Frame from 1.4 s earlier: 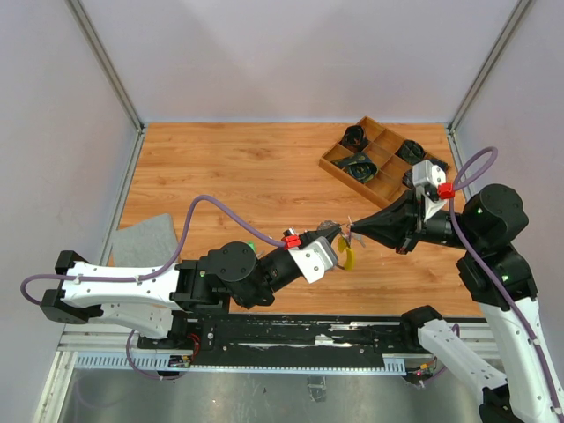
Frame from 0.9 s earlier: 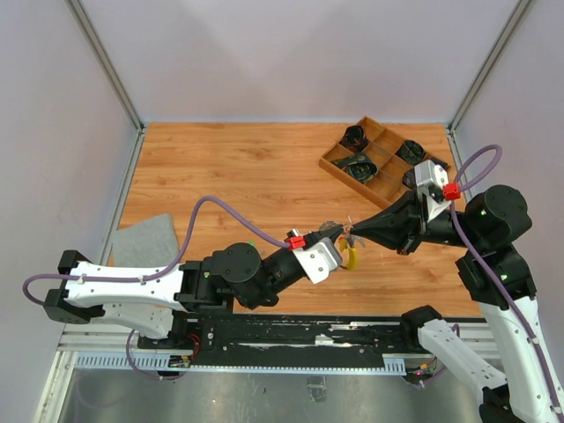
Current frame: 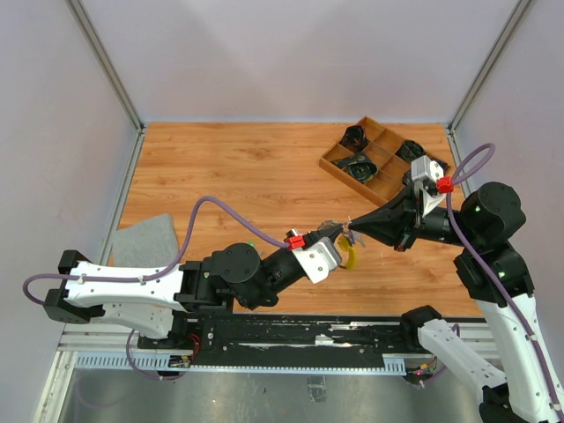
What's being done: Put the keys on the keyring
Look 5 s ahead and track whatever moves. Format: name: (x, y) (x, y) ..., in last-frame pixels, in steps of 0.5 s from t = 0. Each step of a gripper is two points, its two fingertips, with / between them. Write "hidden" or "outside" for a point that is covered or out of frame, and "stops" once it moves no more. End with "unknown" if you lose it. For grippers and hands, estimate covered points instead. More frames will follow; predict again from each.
large keyring with yellow sleeve: (341, 246) (341, 245) (340, 245) (340, 244) (340, 244) (342, 244) (333, 252) (324, 254) (325, 257) (331, 265) (332, 269)
key with blue tag: (353, 235) (353, 235) (353, 235) (353, 234) (352, 233) (352, 233) (344, 241) (333, 240) (334, 245) (340, 253) (344, 258)
robot's left gripper: (344, 227)/(344, 227) (344, 227)/(344, 227) (344, 227)/(344, 227) (344, 227)/(344, 227) (344, 227)/(344, 227) (345, 228)/(345, 228) (339, 233)/(339, 233) (321, 227)/(321, 227) (325, 235)/(325, 235) (333, 245)/(333, 245) (336, 248)/(336, 248)
robot's right gripper: (349, 221)/(349, 220) (349, 220)/(349, 219) (349, 220)/(349, 219) (349, 219)/(349, 219) (348, 217)/(348, 217) (347, 219)/(347, 217) (353, 229)/(357, 214) (357, 230)/(359, 217) (357, 229)/(357, 223) (351, 234)/(350, 228) (346, 239)/(345, 232)

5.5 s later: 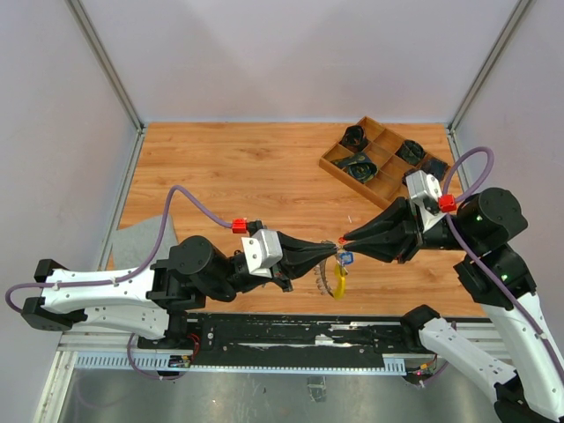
large keyring with yellow sleeve: (332, 271) (335, 270) (337, 269) (333, 270) (335, 272) (337, 272) (337, 272) (340, 270) (339, 264) (328, 274) (319, 286)
key with blue tag: (345, 260) (345, 261) (345, 262) (345, 262) (346, 263) (348, 263) (347, 263) (349, 261) (349, 261) (339, 264) (333, 269)
robot's left gripper: (337, 249)/(337, 249) (339, 249)/(339, 249) (340, 249)/(340, 249) (340, 249)/(340, 249) (340, 249)/(340, 249) (341, 250)/(341, 250) (342, 250)/(342, 250) (339, 244)/(342, 254) (318, 227)/(323, 236) (308, 241)/(312, 253) (326, 256)/(329, 270)
robot's right gripper: (343, 243)/(342, 236) (340, 247)/(339, 240) (346, 246)/(346, 235) (346, 247)/(345, 232) (344, 249)/(342, 240) (342, 248)/(341, 242) (340, 248)/(340, 246) (347, 243)/(347, 243) (345, 253)/(345, 253) (342, 254)/(342, 254) (333, 261)/(333, 261)

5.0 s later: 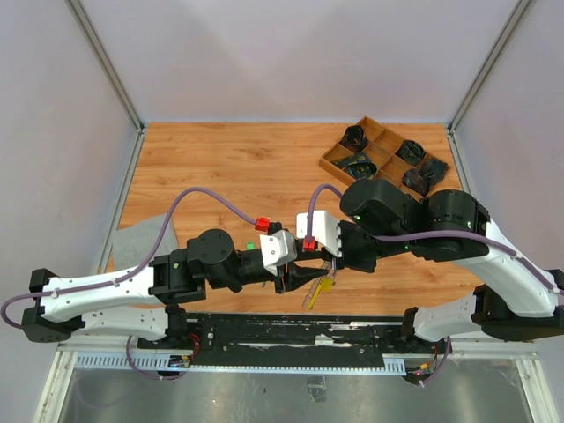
large keyring with yellow sleeve: (319, 286) (321, 284) (325, 277) (326, 276) (327, 276) (321, 268) (310, 254) (311, 251) stops
key with blue tag: (333, 270) (333, 272) (335, 271) hidden hidden hidden (316, 239) stops
robot's left gripper: (326, 256)/(329, 270) (326, 257)/(329, 268) (327, 261)/(328, 265) (327, 260)/(328, 267) (328, 263)/(328, 263) (318, 249)/(318, 249) (311, 231)/(311, 231) stops
robot's right gripper: (333, 261)/(333, 261) (327, 266)/(327, 265) (329, 265)/(329, 265) (329, 266)/(329, 266) (330, 266)/(330, 265) (332, 239)/(334, 231) (323, 215)/(328, 208) (319, 221)/(322, 217) (319, 224)/(321, 221) stops

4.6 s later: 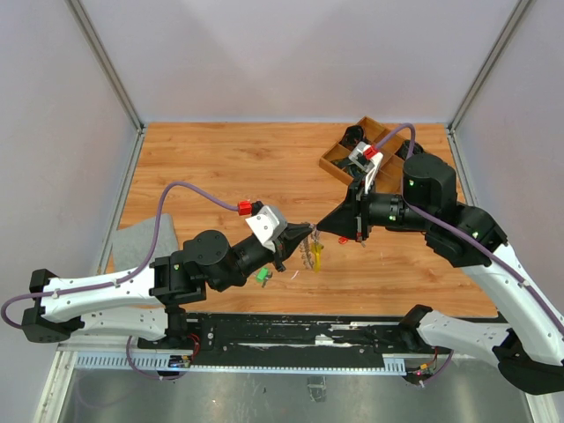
robot's right gripper: (318, 225)/(318, 225) (321, 227)/(321, 227) (321, 227)/(322, 227) (330, 226)/(336, 217) (318, 231)/(324, 222) (318, 236)/(322, 226) (319, 237)/(321, 232) (322, 235)/(322, 234) (321, 235)/(322, 235) (319, 239)/(319, 238) (318, 243)/(319, 239)

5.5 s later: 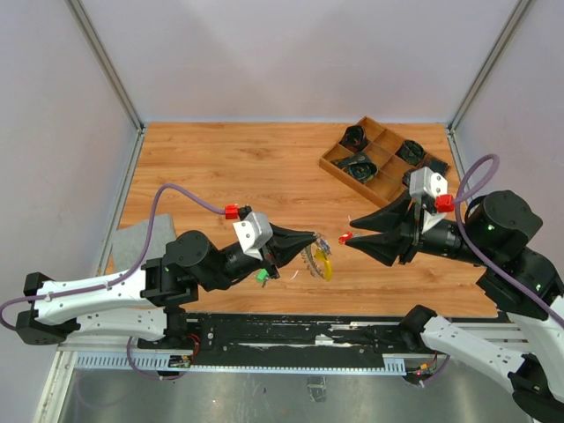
large keyring with yellow sleeve: (317, 257) (318, 267) (318, 271) (319, 271) (319, 271) (330, 269) (340, 266) (345, 269) (335, 283) stops
key with blue tag: (323, 246) (328, 260) (329, 266) (329, 266) (329, 267) (341, 265) (352, 260) (356, 262) (347, 275) stops
robot's left gripper: (316, 236)/(316, 236) (323, 250)/(323, 250) (324, 252)/(324, 252) (324, 253)/(324, 253) (324, 252)/(324, 252) (321, 242)/(324, 256) (318, 237)/(324, 254) (321, 238)/(328, 256) (331, 246)/(337, 264) (339, 256)/(343, 268) (341, 261)/(342, 264)
robot's right gripper: (344, 236)/(347, 221) (337, 247)/(337, 234) (329, 252)/(327, 240) (326, 255)/(324, 244) (324, 251)/(324, 250) (337, 250)/(337, 249) (351, 251)/(351, 251) (355, 253)/(355, 253) (346, 266)/(346, 266) stops

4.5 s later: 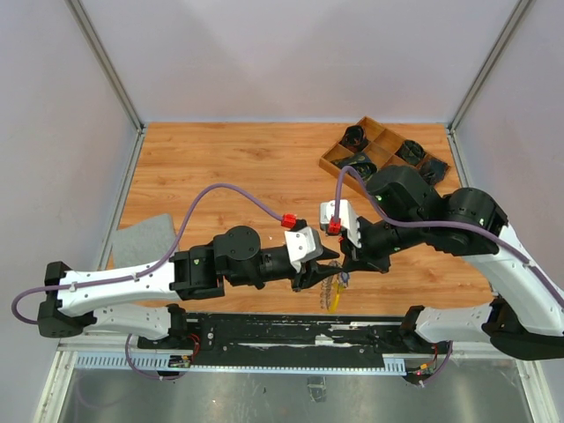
large keyring with yellow sleeve: (332, 286) (334, 286) (327, 278) (319, 267) (317, 260) (315, 253) (315, 252) (315, 251) (318, 251) (318, 249) (320, 254)
key with blue tag: (345, 278) (346, 276) (338, 269) (329, 259) (327, 248) (324, 238) (324, 239) (324, 239) (325, 238) (324, 238) (326, 242)
robot's left gripper: (339, 256)/(343, 268) (341, 261)/(342, 264) (337, 257)/(337, 257) (328, 248)/(328, 248) (326, 242)/(326, 242) (320, 227)/(320, 227) stops
robot's right gripper: (343, 269)/(343, 269) (343, 267)/(343, 267) (349, 258)/(350, 242) (340, 250)/(343, 229) (343, 245)/(347, 225) (329, 229)/(334, 219) (323, 227)/(328, 221) (324, 225)/(325, 223) stops

